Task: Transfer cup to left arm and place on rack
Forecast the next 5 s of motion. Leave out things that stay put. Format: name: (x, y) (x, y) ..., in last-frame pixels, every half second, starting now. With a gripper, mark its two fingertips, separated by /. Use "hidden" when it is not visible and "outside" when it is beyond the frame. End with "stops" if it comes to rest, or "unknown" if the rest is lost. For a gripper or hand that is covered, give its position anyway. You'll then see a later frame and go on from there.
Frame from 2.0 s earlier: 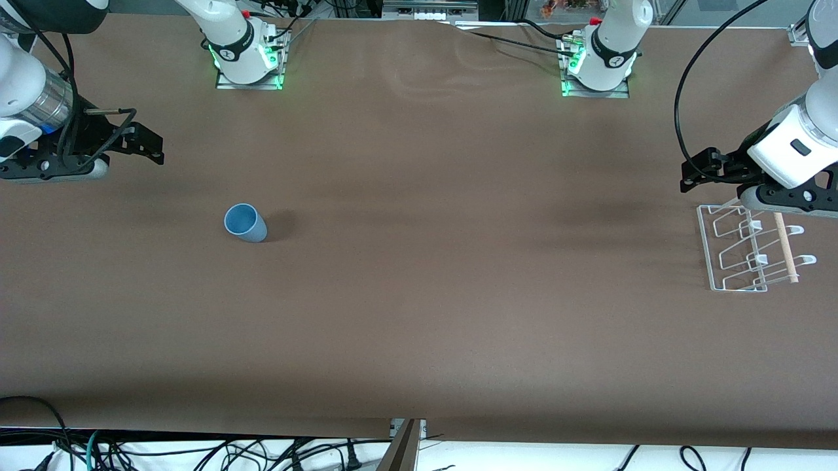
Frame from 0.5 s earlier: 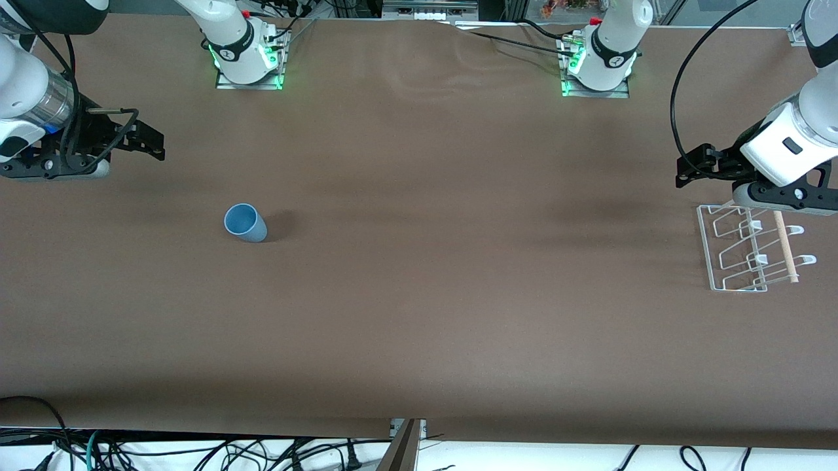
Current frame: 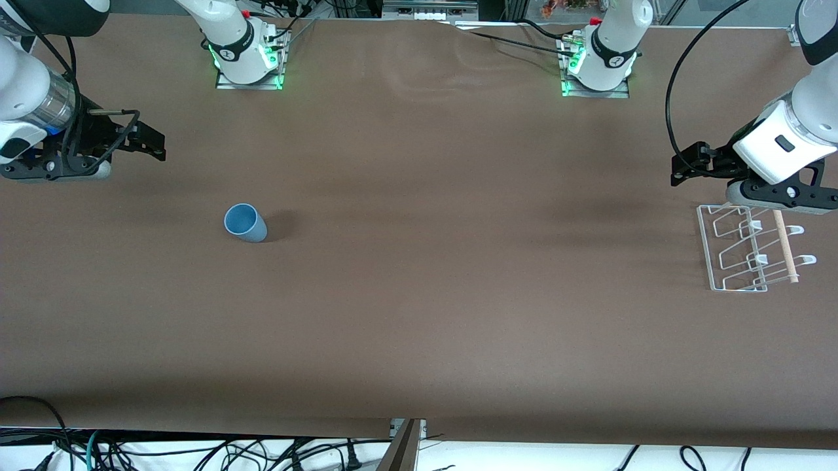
blue plastic cup: (245, 222) (245, 222) (245, 222) (245, 222) (245, 222) (249, 224) (277, 221) (354, 219) (442, 195) (489, 175) (494, 171)
robot's left gripper: (674, 181)/(726, 188) (674, 179)/(726, 186) (674, 179)/(726, 186) (677, 180)/(729, 186) (676, 178)/(728, 185) (676, 177)/(728, 184) (678, 173)/(730, 180) (675, 172)/(727, 179) (673, 172)/(725, 178) (618, 146)/(660, 168) (581, 131)/(598, 180)
robot's right gripper: (112, 159)/(162, 157) (146, 198)/(190, 194) (184, 232)/(222, 225) (201, 228)/(236, 222) (213, 226)/(235, 223) (230, 226)/(232, 226) (252, 221)/(254, 221) (343, 213)/(345, 214) (432, 178)/(434, 180) (480, 159)/(481, 161) (483, 157)/(484, 158)

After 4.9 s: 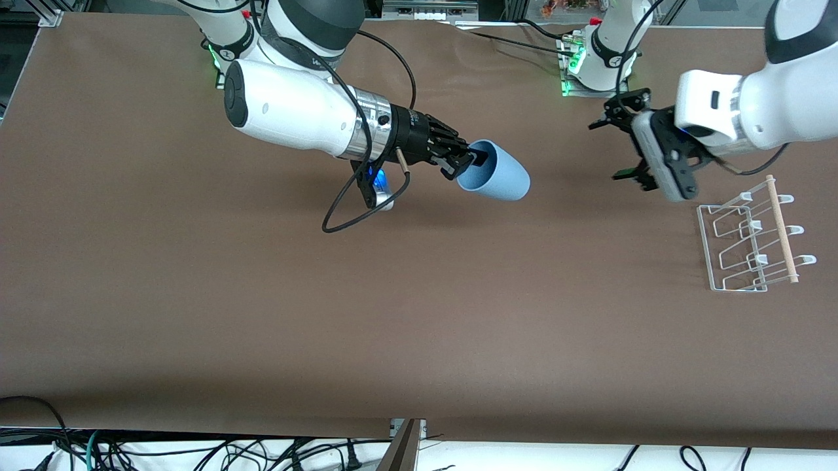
blue plastic cup: (494, 171) (495, 169) (496, 169) (496, 170) (497, 170) (509, 165) (557, 161) hidden hidden (782, 175) (780, 180)
robot's left gripper: (593, 128)/(615, 173) (547, 156)/(558, 207) (504, 152)/(510, 204) (500, 159)/(503, 199) (500, 158)/(503, 198) (510, 150)/(512, 190) (587, 137)/(600, 174) (685, 124)/(708, 156) (743, 145)/(770, 172) (768, 160)/(796, 184) (777, 166)/(800, 191)
robot's right gripper: (483, 157)/(484, 159) (486, 153)/(488, 155) (486, 154)/(487, 156) (485, 155)/(486, 157) (482, 154)/(487, 162) (444, 152)/(463, 187) (332, 154)/(355, 189) (215, 174)/(237, 201) (158, 172)/(191, 189) (153, 155)/(195, 164) (137, 160)/(184, 164)

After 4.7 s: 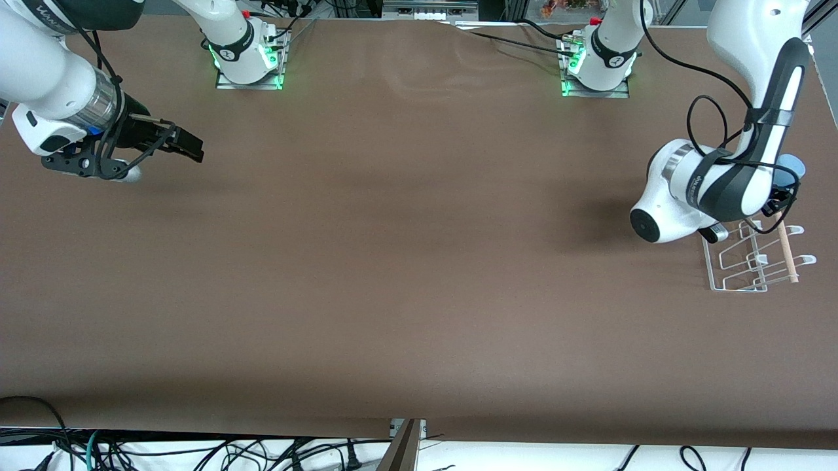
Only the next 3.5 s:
blue plastic cup: (782, 175) (779, 182) (777, 189) hidden hidden hidden (724, 208) (724, 208)
robot's left gripper: (771, 161)/(797, 185) (776, 168)/(798, 193) (774, 174)/(794, 199) (771, 174)/(794, 204) (765, 175)/(798, 205) (740, 178)/(787, 198) (721, 196)/(773, 217) (691, 186)/(743, 197)
robot's right gripper: (153, 152)/(198, 158) (135, 161)/(182, 162) (113, 166)/(162, 166) (111, 165)/(160, 166) (111, 161)/(159, 162) stops

